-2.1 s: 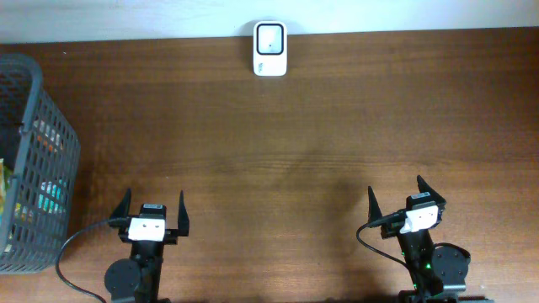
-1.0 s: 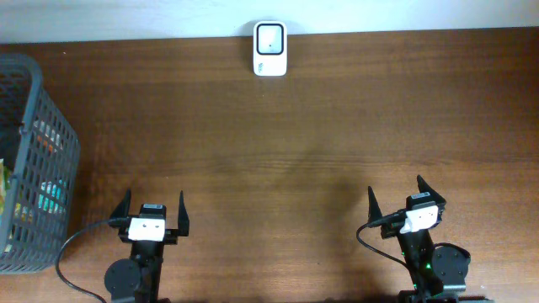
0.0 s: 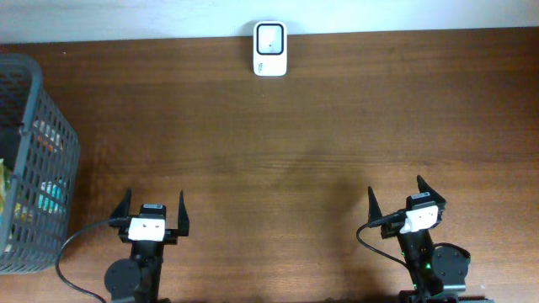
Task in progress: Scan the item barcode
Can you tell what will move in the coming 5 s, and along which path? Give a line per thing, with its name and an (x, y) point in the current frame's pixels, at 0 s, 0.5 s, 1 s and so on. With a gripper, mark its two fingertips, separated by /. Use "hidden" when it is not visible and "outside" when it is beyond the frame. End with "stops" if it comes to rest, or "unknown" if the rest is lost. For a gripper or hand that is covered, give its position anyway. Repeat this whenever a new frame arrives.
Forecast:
large yellow packet: (3, 187) (3, 187) (3, 187) (3, 187) (3, 187) (3, 187) (3, 187) (3, 187) (69, 166) (233, 114) (253, 135)
robot's left gripper: (129, 190)/(177, 194) (122, 193)/(170, 193) (126, 191)/(174, 193) (93, 83)/(149, 91) outside/(17, 75) outside/(6, 167) outside/(6, 194) outside outside (233, 114)/(233, 114) (199, 57)/(240, 76)

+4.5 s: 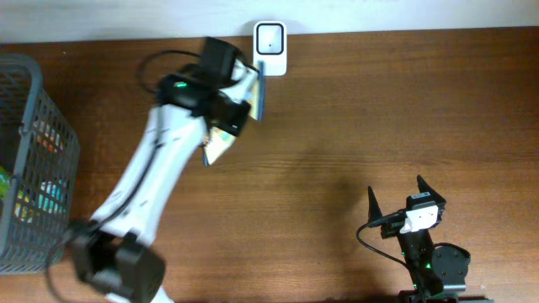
large yellow packet: (233, 114) (253, 135) (269, 152) (269, 152) (269, 152) (270, 152) (274, 151) stops
narrow green packet: (12, 194) (12, 194) (12, 194) (12, 194) hidden (191, 115) (216, 152) (216, 152) (217, 152) (220, 152) (222, 152)
orange tissue pack: (48, 137) (48, 137) (48, 137) (48, 137) (48, 137) (48, 137) (48, 137) (48, 138) (59, 141) (114, 148) (169, 156)
robot's left gripper: (233, 114)/(233, 114) (199, 57)/(240, 76) outside (10, 224)/(31, 205) outside (194, 153)/(194, 153) (133, 92)/(179, 85) outside/(2, 117) (22, 153)/(50, 130) (35, 144)/(41, 140) (159, 114)/(167, 114)

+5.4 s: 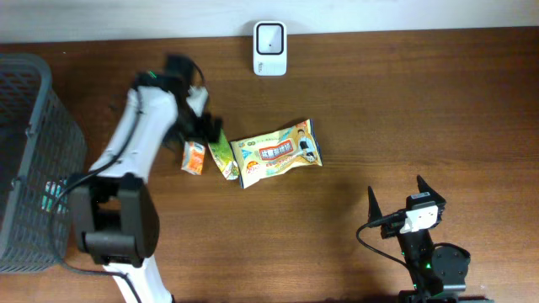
large yellow packet: (276, 153) (276, 153) (276, 153) (276, 153) (276, 153) (276, 153) (276, 153) (276, 153) (275, 154) (280, 154) (296, 148)
orange tissue pack: (193, 158) (183, 158) (183, 158) (183, 158) (183, 158) hidden (181, 158) stops
teal tissue pack: (56, 196) (56, 196) (57, 198) (57, 173) (162, 125) (199, 175) stops
robot's left gripper: (179, 143)/(217, 144) outside/(4, 160) (35, 216)/(59, 192) outside (178, 139)/(182, 139) (177, 162)/(215, 152) (127, 86)/(176, 87) (3, 92)/(59, 76) stops
robot's right gripper: (372, 188)/(416, 177) (372, 188)/(416, 177) (372, 188)/(416, 177) (372, 188)/(416, 177) (372, 188)/(416, 177) (372, 187)/(417, 177) (359, 176)/(399, 158) (329, 136)/(355, 139) (291, 148)/(306, 151) (325, 136)/(325, 136) (339, 145)/(339, 145)

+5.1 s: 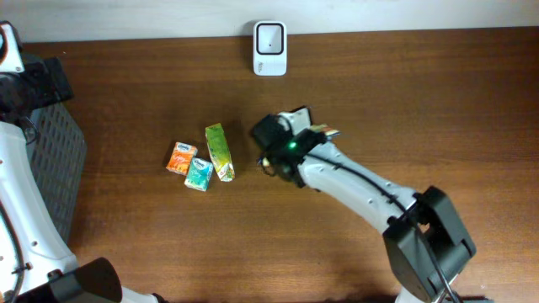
large yellow packet: (299, 147) (386, 151) (332, 164) (332, 164) (334, 165) (332, 161) (314, 137) (313, 132) (325, 127) (316, 125) (309, 132)
robot's right gripper: (319, 147)/(319, 147) (391, 120)/(392, 120) (243, 171)/(274, 150) (311, 156)/(322, 155) (329, 173)/(329, 173) (362, 198)/(380, 201) (335, 126)/(359, 121) (258, 162)/(272, 162) (363, 148)/(383, 155) (324, 120)/(339, 134) (348, 159)/(348, 159)

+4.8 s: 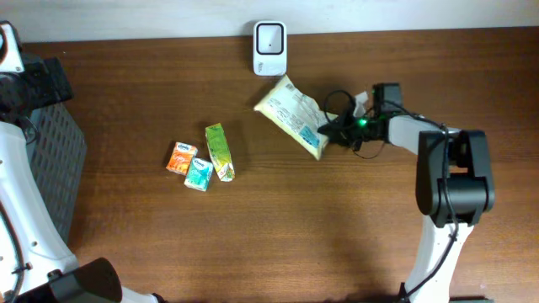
large yellow packet: (296, 117) (330, 155) (323, 148) (316, 141) (316, 119) (318, 137) (326, 151) (317, 163) (304, 164) (309, 153) (314, 141)
robot's right gripper: (321, 133)/(321, 133) (359, 130)/(384, 135) (328, 144)/(348, 127) (331, 155)/(332, 154) (320, 112)/(320, 112) (317, 115)/(317, 115) (322, 142)/(322, 142) (322, 154)/(342, 146) (299, 173)/(301, 173) (313, 155)/(329, 152) (269, 190)/(273, 188)

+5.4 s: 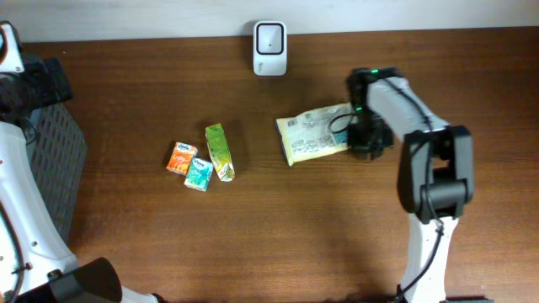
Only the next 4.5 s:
large yellow packet: (318, 132) (308, 127) (299, 126) (327, 100) (377, 57) (327, 19) (285, 19) (260, 20) (256, 16) (274, 11)
robot's right gripper: (365, 158)/(371, 159) (323, 129)/(344, 142) (299, 130)/(317, 142) (295, 144)/(296, 144) (379, 69)/(379, 69) (336, 14)/(337, 14) (273, 16)/(273, 16) (262, 16)/(262, 15) (270, 14)/(270, 13) (255, 14)/(255, 14)

